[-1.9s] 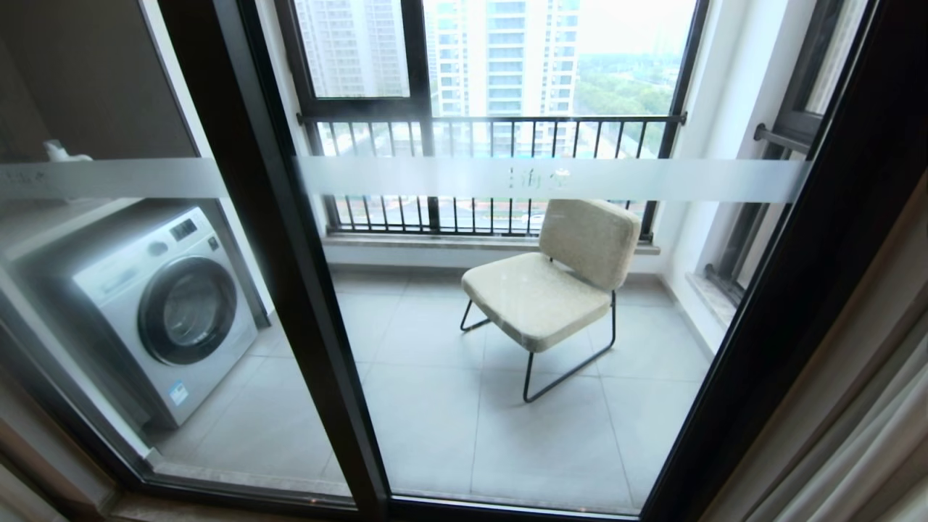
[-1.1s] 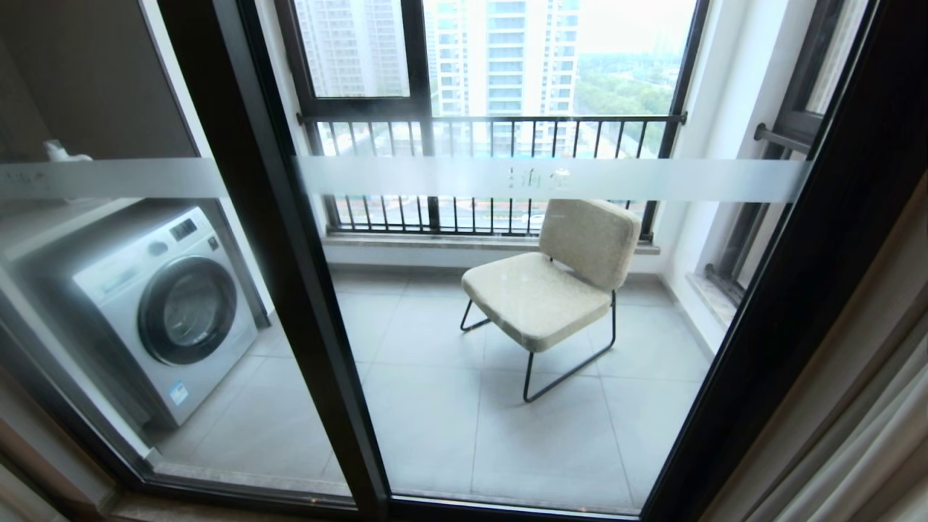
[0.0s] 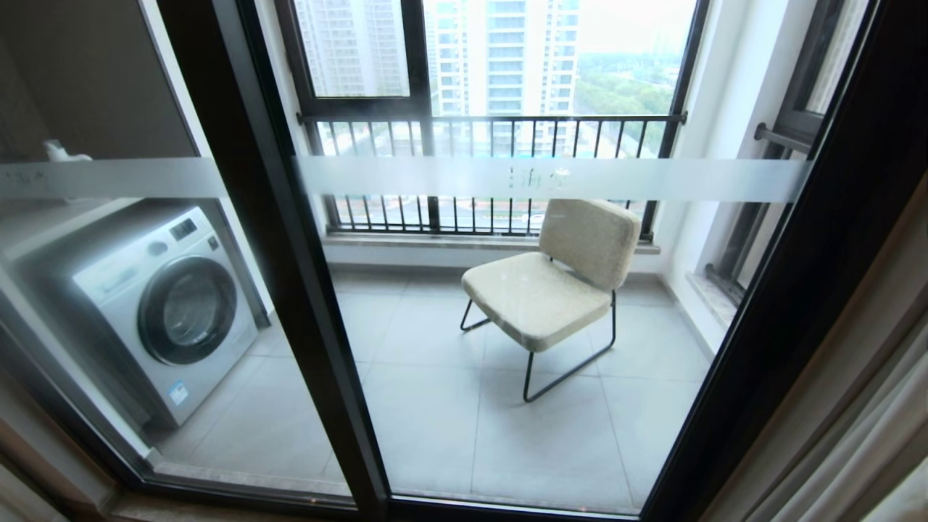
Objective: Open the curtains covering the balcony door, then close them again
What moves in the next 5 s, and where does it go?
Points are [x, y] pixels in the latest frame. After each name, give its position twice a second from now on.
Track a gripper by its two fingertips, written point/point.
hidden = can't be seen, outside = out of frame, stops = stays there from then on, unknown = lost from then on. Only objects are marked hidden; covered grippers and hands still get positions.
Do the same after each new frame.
white sheer curtain: [863, 447] [861, 432] [860, 418] [854, 391] [830, 350] [823, 343] [831, 353] [838, 360] [839, 360] [836, 356] [832, 351]

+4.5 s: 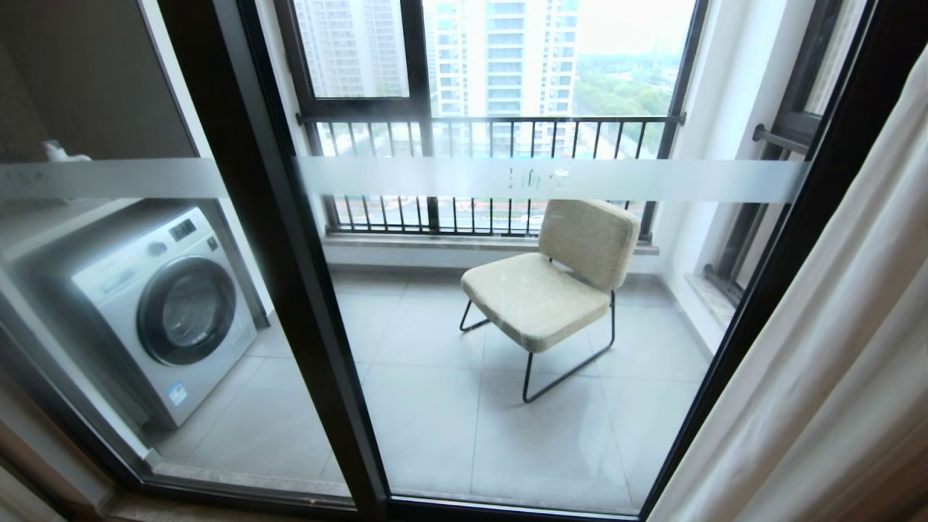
white sheer curtain: [837, 357] [833, 351] [836, 345] [840, 338] [840, 333] [831, 328] [819, 314] [810, 302] [803, 294] [797, 290] [792, 287]
right gripper: outside outside outside outside [917, 69]/[921, 64] [914, 64]/[918, 60] [887, 57]/[893, 53] [853, 51]/[859, 47] [816, 49]/[821, 45] [800, 48]/[806, 44] [787, 46]/[793, 42]

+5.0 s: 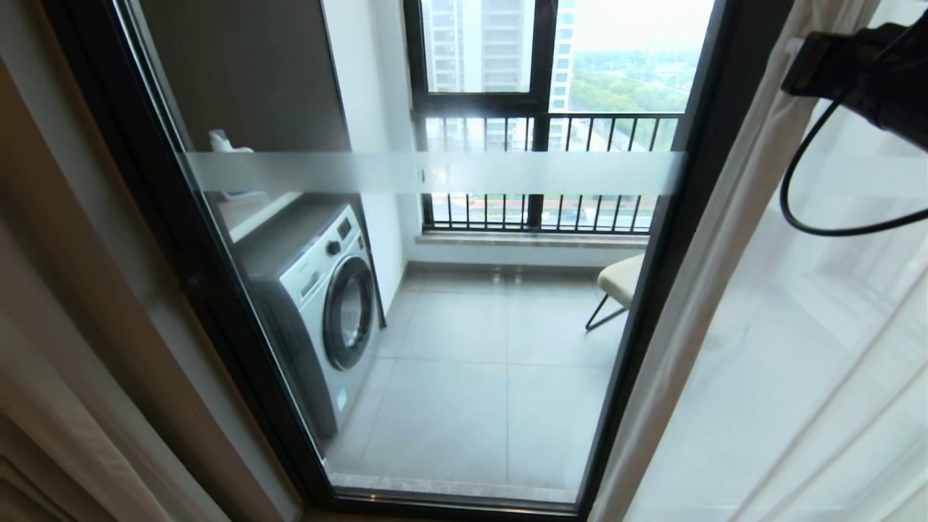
white sheer curtain: [792, 287] [794, 289] [792, 289] [786, 290] [780, 288] [774, 282] [771, 284] [778, 290] [789, 295] [800, 300] [809, 308]
right gripper: [787, 46]/[793, 42] [793, 44]/[799, 40] [785, 45]/[791, 40] [780, 47]/[786, 42] [753, 48]/[759, 43] [716, 51]/[721, 46] [718, 54]/[724, 49] [752, 54]/[757, 49] [766, 46]/[773, 41] [777, 36]/[784, 30] outside

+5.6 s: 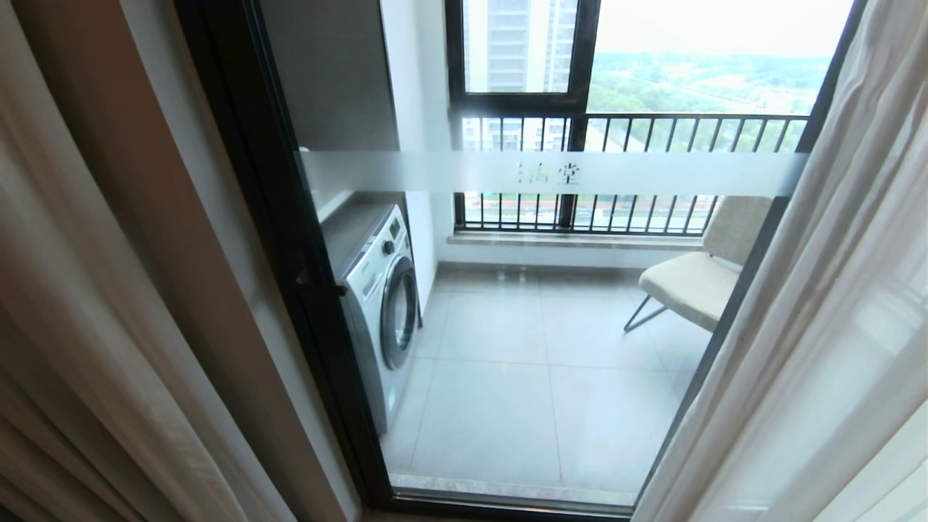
white sheer curtain: [819, 318] [819, 319] [817, 314] [811, 311] [808, 309] [809, 310] [811, 311] [814, 313] [815, 314] [816, 314] [832, 350]

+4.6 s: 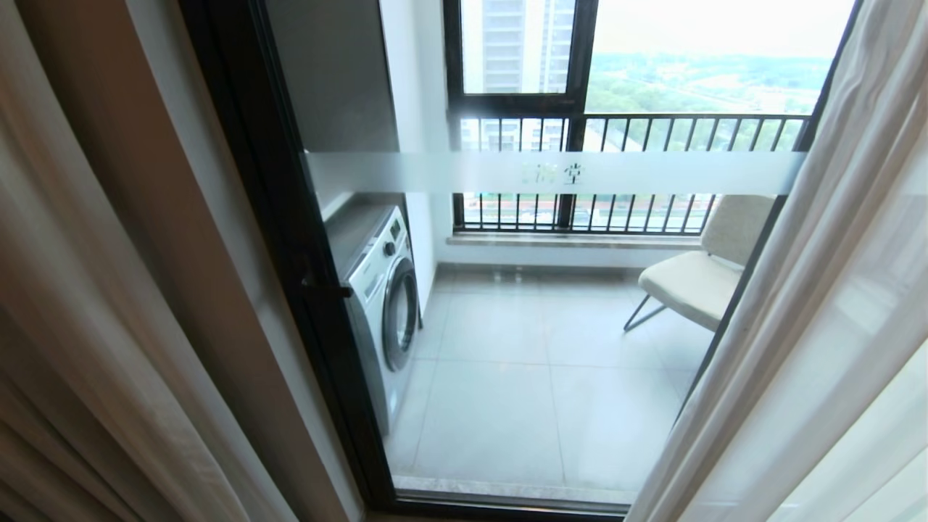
white sheer curtain: [816, 315] [836, 359] [840, 369] [841, 369] [841, 370] [846, 383] [857, 421] stops

